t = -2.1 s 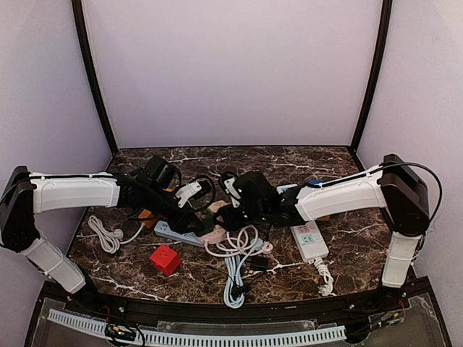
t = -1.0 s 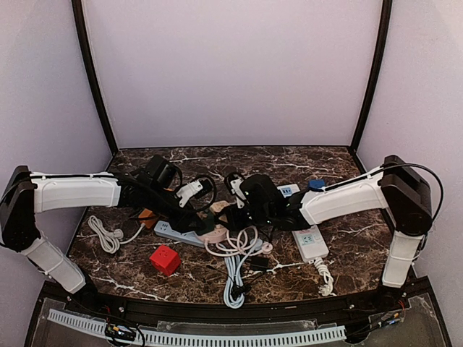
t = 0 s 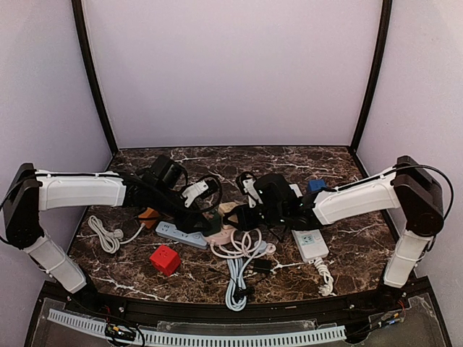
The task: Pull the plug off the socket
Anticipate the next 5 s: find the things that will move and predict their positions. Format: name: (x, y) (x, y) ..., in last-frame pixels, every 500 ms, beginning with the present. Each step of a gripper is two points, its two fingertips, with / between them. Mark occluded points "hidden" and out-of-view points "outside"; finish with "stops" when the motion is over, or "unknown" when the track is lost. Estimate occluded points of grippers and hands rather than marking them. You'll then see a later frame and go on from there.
robot's right gripper: (228, 217)/(240, 214) (229, 217)/(240, 214) (233, 213)/(234, 213) (223, 204)/(238, 200) (218, 212)/(235, 207) (218, 212)/(231, 209) (222, 212)/(234, 210) (218, 213)/(231, 206) (225, 210)/(238, 207) (221, 213)/(235, 207) (227, 209)/(240, 206)

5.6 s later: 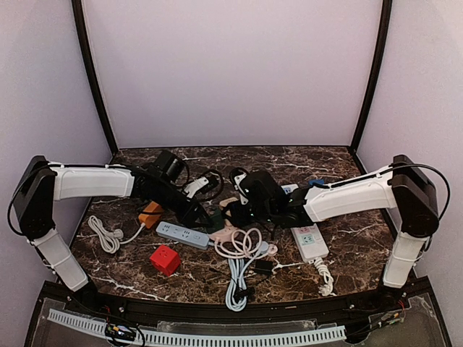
beige cube adapter: (230, 209) (231, 209) (231, 210) (230, 210) (228, 207) (234, 193) (261, 178) (335, 191) (337, 224) (334, 228) (333, 228)
dark green cube adapter: (214, 221) (214, 221) (214, 221) (213, 220) (211, 220) (206, 219) stops
round pink socket: (224, 230) (225, 230) (224, 230) (223, 229) (221, 229) (215, 224) stops
robot's left gripper: (204, 216)/(210, 223) (203, 218)/(208, 224) (206, 217)/(212, 226) (203, 216)/(209, 222) (202, 217)/(208, 223) (198, 216)/(205, 225) (197, 216)/(204, 224) stops
robot's right gripper: (225, 213)/(238, 208) (224, 211)/(239, 205) (230, 209)/(244, 207) (225, 210)/(240, 207) (223, 210)/(237, 205) (230, 193)/(245, 191) (259, 176)/(275, 175) (333, 185)/(347, 188) (331, 219)/(345, 221) (326, 222)/(343, 224) (325, 210)/(349, 213)

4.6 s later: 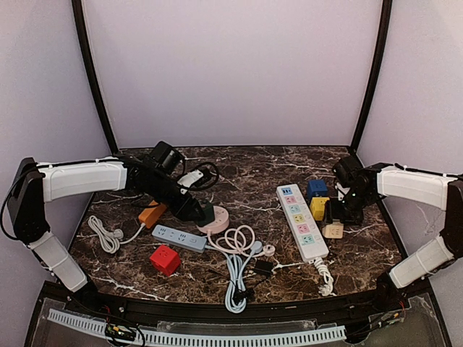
dark green cube adapter: (204, 213) (206, 216) (206, 218) (205, 219) (205, 220) (205, 222) (208, 224) (212, 215) (211, 204) (213, 205) (215, 206)
round pink socket: (213, 219) (214, 222) (214, 223) (214, 224) (214, 225) (215, 226) (218, 228) (219, 222) (216, 212) hidden (218, 213)
robot's left gripper: (196, 210)/(204, 218) (198, 213)/(207, 220) (197, 214)/(211, 226) (176, 180)/(192, 189) (159, 184)/(180, 188) (159, 184)/(179, 189) (165, 193)/(184, 195) (180, 198)/(195, 193) (195, 200)/(205, 192) (205, 202)/(212, 195) (210, 202)/(213, 199)
robot's right gripper: (325, 222)/(344, 224) (323, 206)/(347, 209) (288, 192)/(312, 190) (234, 199)/(260, 188) (198, 221)/(221, 205) (195, 227)/(215, 213) (199, 224)/(211, 216) (206, 216)/(218, 205) (206, 210)/(218, 199) (209, 212)/(221, 200) (211, 212)/(223, 200)

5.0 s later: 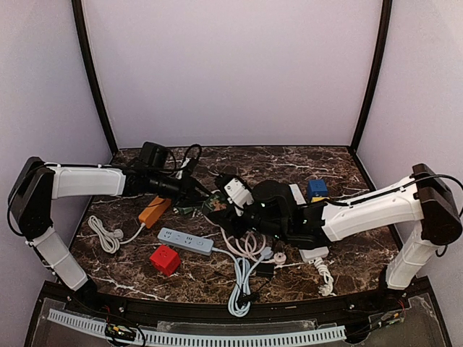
robot's right gripper: (211, 212)/(223, 200) (216, 212)/(228, 200) (214, 214)/(225, 201) (218, 210)/(231, 201) (220, 209)/(232, 202) (215, 214)/(228, 204) (217, 212)/(229, 203) (217, 212)/(228, 206) (210, 211)/(223, 204) (207, 213)/(221, 204) (211, 209)/(223, 203)

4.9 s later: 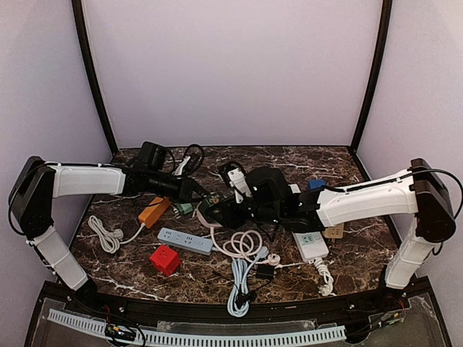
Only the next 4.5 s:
dark green cube adapter: (212, 207) (213, 207) (219, 203) (246, 185) (299, 180) (333, 194) (343, 198) (343, 197) (347, 199) (347, 199)
round pink socket: (211, 213) (211, 213) (207, 213) (205, 218) (201, 223) stops
robot's left gripper: (206, 198)/(209, 197) (206, 198)/(209, 198) (200, 199)/(203, 199) (196, 209)/(200, 208) (182, 205)/(198, 205) (153, 168)/(175, 167) (145, 180)/(167, 176) (141, 175)/(164, 170) (113, 165)/(133, 158) (88, 183)/(112, 178)
robot's right gripper: (210, 209)/(223, 203) (211, 209)/(223, 203) (213, 205)/(227, 198) (228, 195)/(243, 189) (300, 175)/(315, 175) (342, 191)/(355, 194) (334, 197)/(351, 202) (330, 192)/(355, 199) (347, 163)/(370, 171) (358, 177)/(383, 181)

